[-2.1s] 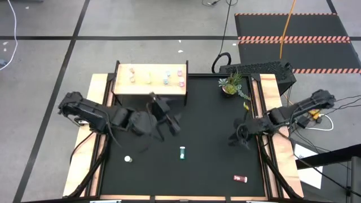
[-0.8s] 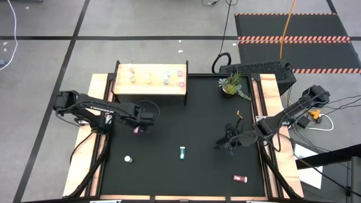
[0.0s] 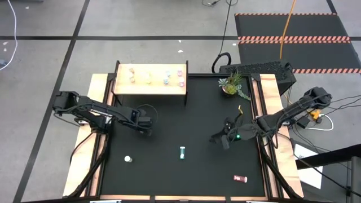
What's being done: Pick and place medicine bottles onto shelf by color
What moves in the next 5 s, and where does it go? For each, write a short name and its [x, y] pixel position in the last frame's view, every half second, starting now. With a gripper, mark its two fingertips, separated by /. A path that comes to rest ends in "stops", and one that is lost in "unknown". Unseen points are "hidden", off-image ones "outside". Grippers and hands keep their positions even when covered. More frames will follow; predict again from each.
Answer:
pink medicine bottle: hidden [178, 131] [181, 130] [183, 130] [182, 125] [180, 113] hidden hidden [181, 87] stops
left gripper: [139, 124]/[143, 129] [171, 129]/[171, 135] [182, 128]/[181, 135] [183, 127]/[183, 134] [179, 123]/[180, 131] [170, 114]/[172, 125] [153, 102]/[156, 118] [144, 101]/[148, 116] [142, 102]/[146, 116] stops
right gripper: [211, 136]/[209, 141] [199, 128]/[199, 137] [187, 122]/[188, 135] [183, 122]/[184, 134] [182, 119]/[183, 128] [181, 108]/[181, 116] [174, 89]/[172, 96] [177, 85]/[173, 90] [180, 83]/[176, 88] stops

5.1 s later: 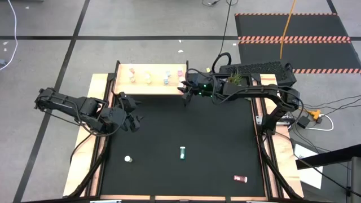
teal medicine bottle: [182, 153] [182, 153] [182, 153] [182, 153] [182, 153] [182, 153] [183, 154] [184, 155] [183, 155] [178, 145] [171, 129]
left gripper: [142, 103]/[144, 117] [142, 103]/[144, 117] [146, 101]/[151, 114] [160, 125]/[164, 137] [171, 143]/[170, 155] [178, 145]/[175, 156] [182, 147]/[177, 154] [186, 149]/[179, 151] [188, 151]/[180, 150] [182, 141]/[175, 141] [168, 109]/[166, 112]
right gripper: [181, 82]/[177, 88] [186, 77]/[182, 84] [201, 91]/[199, 96] [211, 121]/[209, 126] [224, 145]/[222, 149] [227, 151]/[225, 155] [228, 151]/[225, 155] [228, 151]/[226, 156] [229, 152]/[226, 156] [229, 151]/[227, 155] [226, 145]/[224, 149]

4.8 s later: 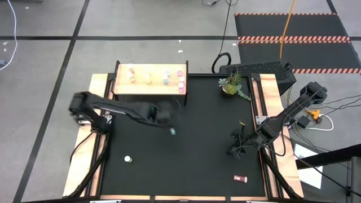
teal medicine bottle: [171, 129] hidden hidden hidden [162, 85] [164, 86] stops
left gripper: [174, 125]/[168, 126] [160, 85]/[164, 90] [161, 83]/[165, 88] [161, 81]/[166, 86] [161, 80]/[166, 85] [158, 81]/[164, 87] [155, 81]/[162, 89] [156, 91]/[162, 101] [162, 112]/[165, 122] [167, 127]/[171, 135] [141, 146]/[143, 156]
right gripper: [228, 149]/[226, 153] [223, 139]/[221, 143] [223, 137]/[220, 141] [222, 134]/[219, 138] [222, 132]/[219, 136] [222, 132]/[219, 136] [222, 132]/[219, 136] [225, 138]/[223, 143] [231, 153]/[232, 158] [234, 169]/[236, 173] [235, 172]/[238, 176]

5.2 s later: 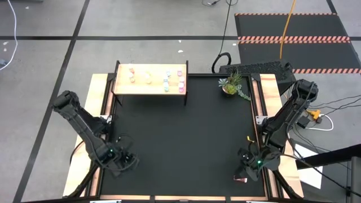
left gripper: [131, 153]/[131, 165] [129, 154]/[128, 165] [129, 155]/[127, 164] [130, 156]/[127, 162] [132, 153]/[129, 159] [139, 146]/[137, 151] [142, 125]/[141, 130] [145, 101]/[145, 106] [147, 82]/[148, 87] [147, 81]/[150, 88] [142, 81]/[147, 90]
right gripper: [236, 173]/[239, 178] [236, 172]/[239, 177] [236, 172]/[239, 176] [236, 172]/[239, 176] [235, 171]/[238, 175] [229, 168]/[232, 172] [225, 162]/[226, 167] [221, 156]/[221, 160] [218, 151]/[216, 156] stops

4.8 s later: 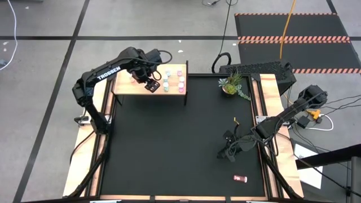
red medicine bottle: [240, 179] [240, 179] [240, 178] [240, 178] [239, 177] [234, 173] [218, 154] [214, 148] [210, 143] [207, 136] [209, 124]
left gripper: [146, 80]/[151, 89] [138, 82]/[143, 91] [160, 106]/[163, 118] [183, 130]/[183, 145] [202, 149]/[201, 165] [205, 145]/[205, 160] [209, 143]/[208, 158] [209, 139]/[206, 153] [208, 136]/[205, 147] [208, 131]/[204, 140] [208, 121]/[207, 128]
right gripper: [218, 153]/[217, 157] [219, 153]/[218, 157] [228, 160]/[227, 166] [236, 168]/[236, 175] [242, 173]/[242, 181] [237, 169]/[237, 176] [225, 153]/[221, 160] [220, 148]/[217, 154] [216, 143]/[213, 148] [213, 135]/[212, 140] [213, 117]/[218, 124]

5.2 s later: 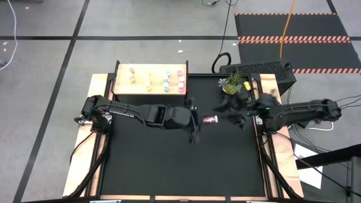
red medicine bottle: [210, 120] [218, 101] [220, 101] [204, 99] [187, 97] [171, 95] [171, 108] [174, 123] [175, 125] [175, 123] [175, 121]
left gripper: [209, 117]/[208, 123] [217, 100]/[218, 108] [219, 100]/[222, 108] [196, 93]/[197, 105] [172, 86]/[172, 101] [149, 78]/[148, 98] [160, 94]/[159, 108] [166, 114]/[165, 125] [173, 120]/[172, 130] [175, 120]/[174, 127] [176, 118]/[175, 125]
right gripper: [213, 109]/[221, 118] [227, 99]/[228, 111] [225, 94]/[227, 105] [207, 92]/[208, 102] [189, 90]/[188, 99] [170, 89]/[169, 95] [170, 103]/[170, 111] [175, 117]/[173, 125] [175, 119]/[175, 126] [174, 117]/[175, 125] [174, 114]/[176, 123]

